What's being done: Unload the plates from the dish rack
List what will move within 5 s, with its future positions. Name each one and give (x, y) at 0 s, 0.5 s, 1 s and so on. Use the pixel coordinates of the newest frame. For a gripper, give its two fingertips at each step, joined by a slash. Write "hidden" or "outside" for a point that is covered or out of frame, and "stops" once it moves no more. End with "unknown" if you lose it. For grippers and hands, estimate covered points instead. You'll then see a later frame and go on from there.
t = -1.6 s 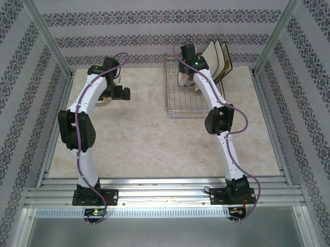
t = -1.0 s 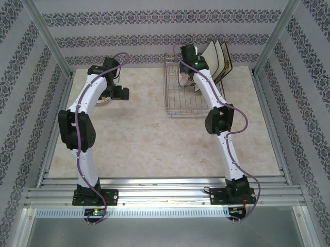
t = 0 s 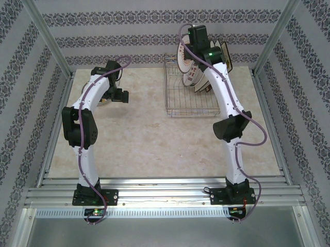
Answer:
plate with orange sunburst pattern: (186, 55) (180, 65) (174, 76) (172, 82) (170, 86) (162, 90) (158, 89) (158, 89) (151, 88) (143, 86) (135, 85)
robot's left gripper: (105, 101)/(123, 102) (106, 103)/(124, 104) (106, 104)/(124, 104) (110, 104)/(127, 104) (121, 100)/(134, 96) (141, 92)/(147, 87) (146, 92)/(147, 91) (147, 92)/(147, 92) (147, 91)/(147, 90) (140, 91)/(140, 90) (124, 89)/(124, 89)
robot's right gripper: (195, 49)/(195, 49) (196, 67)/(196, 67) (188, 77)/(188, 77) (185, 80)/(186, 80) (184, 83)/(184, 84) (175, 87)/(175, 87) (170, 86)/(170, 86) (166, 83)/(173, 89) (167, 83)/(178, 90) (188, 82)/(205, 85) (218, 93)/(238, 93)

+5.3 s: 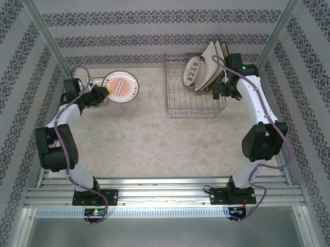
plate with orange sunburst pattern: (120, 87) (104, 91) (102, 92) (100, 92) stops
robot's left gripper: (110, 92)/(110, 92) (96, 98)/(96, 98) (95, 99)/(95, 99) (92, 99)/(92, 98) (90, 98)/(90, 97) (89, 95)/(89, 95) (89, 97)/(90, 96) (88, 98)/(90, 95) (88, 103)/(92, 100) (86, 103)/(91, 99) (91, 99)/(109, 95)
robot's right gripper: (219, 97)/(239, 96) (220, 98)/(240, 96) (220, 99)/(240, 97) (221, 99)/(241, 97) (221, 98)/(241, 96) (221, 98)/(241, 96) (220, 99)/(240, 97) (220, 99)/(239, 97) (218, 100)/(238, 98) (218, 101)/(237, 98) (210, 99)/(230, 95)

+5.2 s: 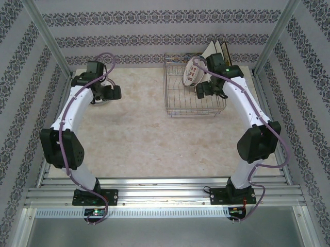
white plate with red characters: (191, 72) (191, 72) (191, 72) (190, 72) (189, 72) (190, 70) (192, 64) (186, 59) (186, 76) (177, 83) (172, 86)
robot's left gripper: (97, 97)/(116, 96) (101, 106)/(120, 106) (103, 108)/(121, 108) (104, 105)/(123, 105) (105, 105)/(123, 105) (105, 105)/(123, 106) (105, 105)/(123, 106) (105, 106)/(123, 107) (105, 106)/(123, 106) (106, 105)/(124, 106) (113, 106)/(131, 106)
robot's right gripper: (203, 94)/(222, 90) (191, 64)/(210, 63) (187, 67)/(202, 66) (189, 67)/(200, 67) (192, 67)/(196, 68) (195, 67)/(196, 67) (200, 57)/(200, 57) (196, 53)/(197, 53) (200, 73)/(201, 73) (188, 83)/(188, 84) (184, 85)/(185, 85)

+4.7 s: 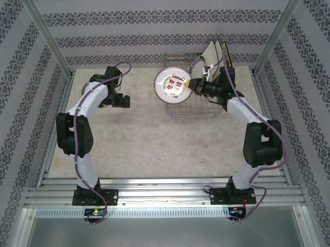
white plate with red characters: (173, 85) (171, 87) (166, 89) (158, 91) (157, 90) (154, 89) (139, 88) (124, 87) (109, 88) (97, 93) (95, 92)
robot's left gripper: (107, 106)/(125, 107) (121, 104)/(137, 103) (138, 96)/(147, 91) (144, 96)/(146, 94) (146, 93)/(146, 93) (146, 91)/(146, 91) (134, 91)/(134, 91) (113, 89)/(113, 89) (101, 94)/(101, 94) (90, 99)/(90, 99) (89, 98)/(89, 98)
robot's right gripper: (186, 84)/(186, 84) (184, 86)/(184, 86) (177, 89)/(177, 89) (170, 88)/(170, 88) (168, 88)/(168, 88) (165, 89)/(174, 95) (189, 83)/(205, 86) (218, 95)/(238, 94) stops

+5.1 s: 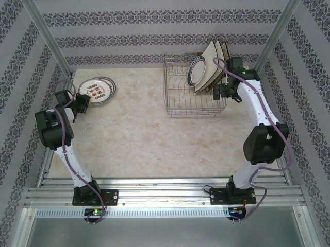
robot's left gripper: (89, 98)/(90, 98) (88, 97)/(90, 93) (86, 101)/(90, 95) (84, 100)/(90, 95) (86, 99)/(94, 94) (89, 93)/(106, 89) (102, 98)/(121, 97) (104, 101)/(122, 101) (104, 101)/(122, 102) stops
robot's right gripper: (219, 96)/(239, 96) (217, 97)/(237, 96) (217, 97)/(237, 96) (216, 97)/(235, 96) (216, 96)/(235, 96) (207, 83)/(226, 82) (193, 68)/(211, 67) (192, 67)/(208, 67) (194, 64)/(201, 65) (198, 64)/(199, 64) (200, 64)/(200, 64)

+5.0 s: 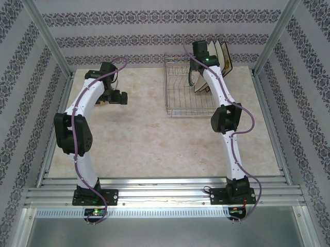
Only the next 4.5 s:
plate with green and red rim: (194, 71) (187, 77) (181, 84) (175, 89) (171, 89) (167, 89) (161, 90) (157, 89) (153, 87) (126, 86)
robot's left gripper: (104, 103)/(123, 104) (105, 104)/(123, 105) (106, 106)/(124, 106) (112, 106)/(129, 105) (118, 104)/(133, 103) (134, 96)/(143, 91) (143, 95)/(146, 93) (146, 92)/(146, 92) (142, 90)/(142, 89) (115, 91)/(115, 91)
robot's right gripper: (200, 64)/(200, 64) (205, 53)/(206, 52) (198, 70)/(198, 70) (187, 84)/(187, 84) (186, 83)/(186, 83) (183, 86)/(183, 86) (170, 86)/(170, 86) (169, 86)/(170, 86) (169, 82)/(180, 88) (202, 82)/(221, 81)

